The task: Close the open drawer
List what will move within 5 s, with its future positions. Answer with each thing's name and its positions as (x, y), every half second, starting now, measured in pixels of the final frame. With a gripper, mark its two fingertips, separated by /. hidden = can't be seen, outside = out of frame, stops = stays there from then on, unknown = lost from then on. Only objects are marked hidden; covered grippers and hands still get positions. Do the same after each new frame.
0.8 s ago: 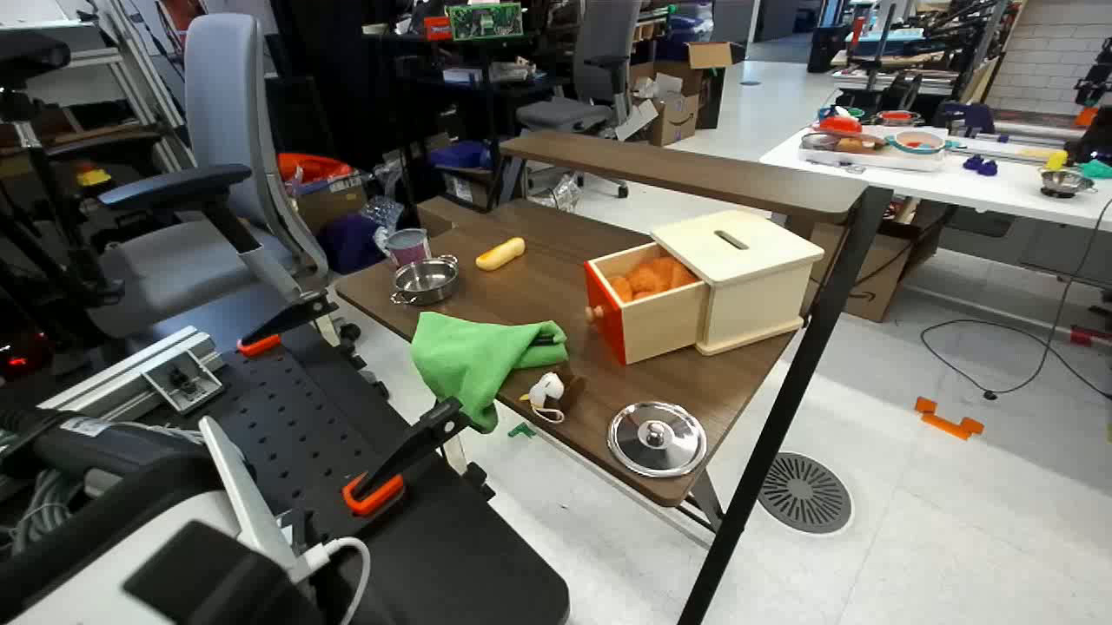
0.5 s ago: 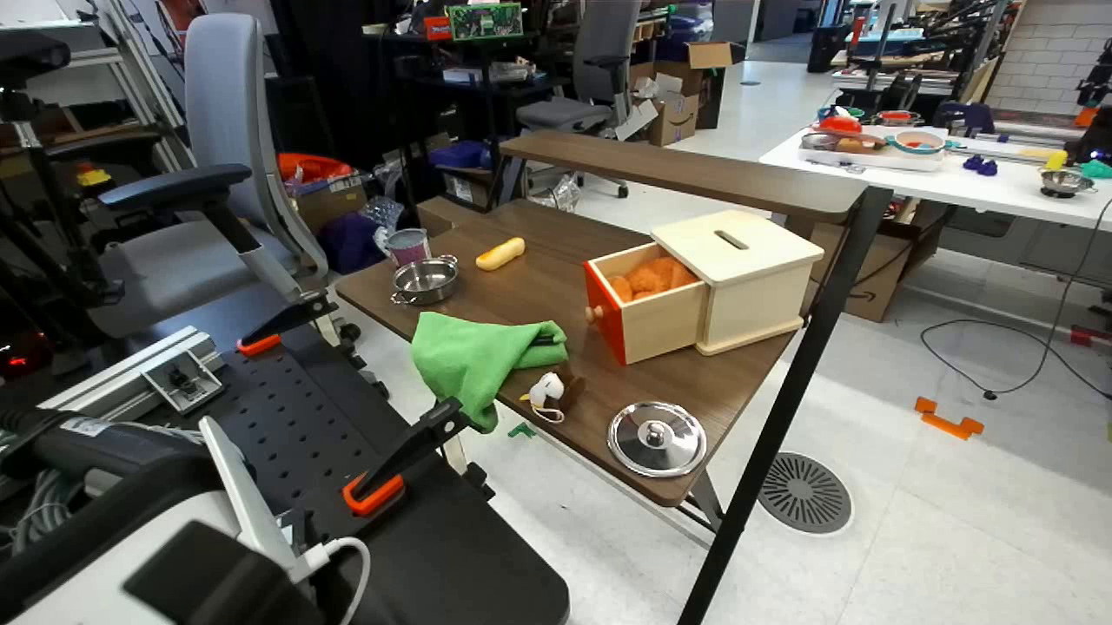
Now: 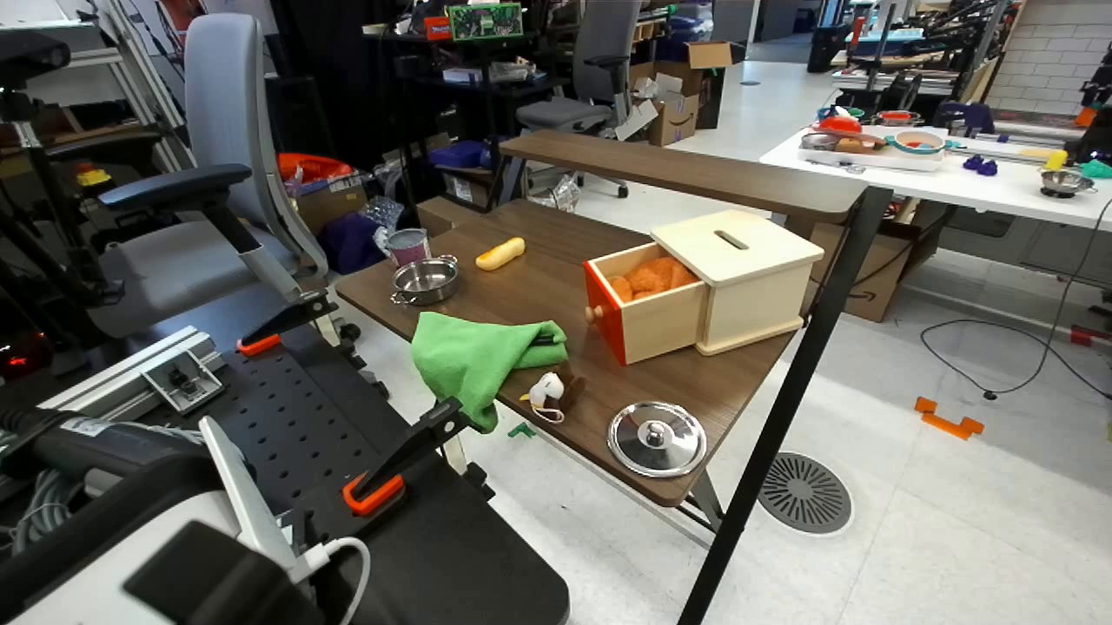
gripper: outside (265, 42)/(213, 33) (372, 181)/(336, 167) (469, 266)/(443, 245) (529, 282)/(508, 257) (529, 285)/(507, 260) (559, 274)/(536, 252) (577, 304)/(560, 277) (577, 335)/(564, 304) (594, 328)/(583, 293) (603, 333)/(591, 295)

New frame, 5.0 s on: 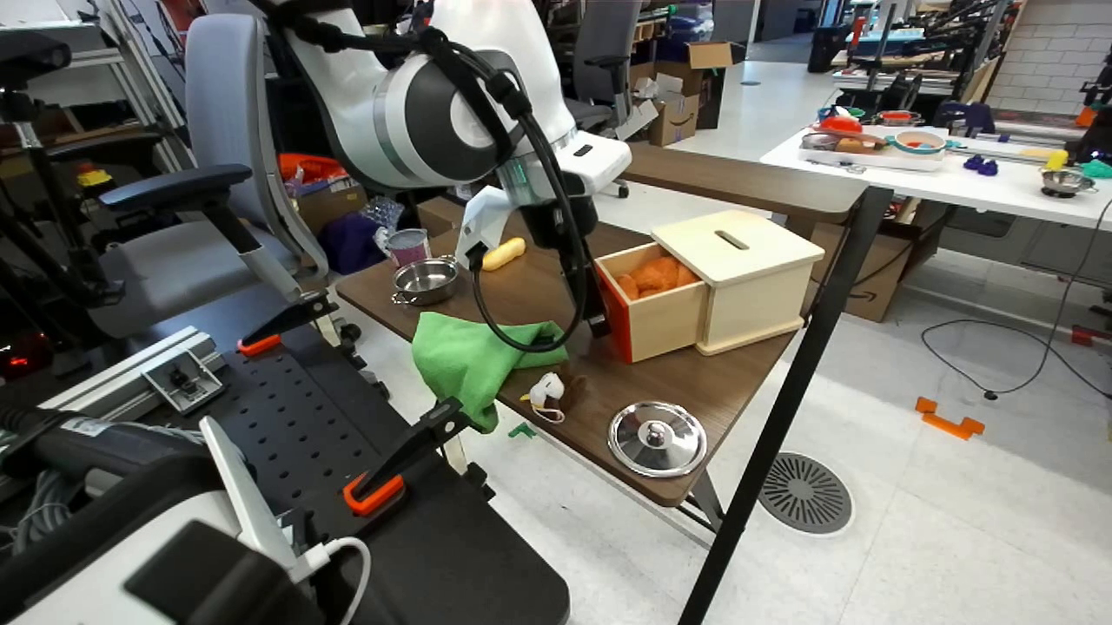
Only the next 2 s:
wooden drawer with red front: (660, 299) (691, 291) (713, 286) (725, 283) (733, 281)
gripper: (603, 333)/(591, 295) (636, 320)/(621, 281) (661, 317)/(644, 278) (683, 330)/(660, 294) (691, 321)/(667, 289)

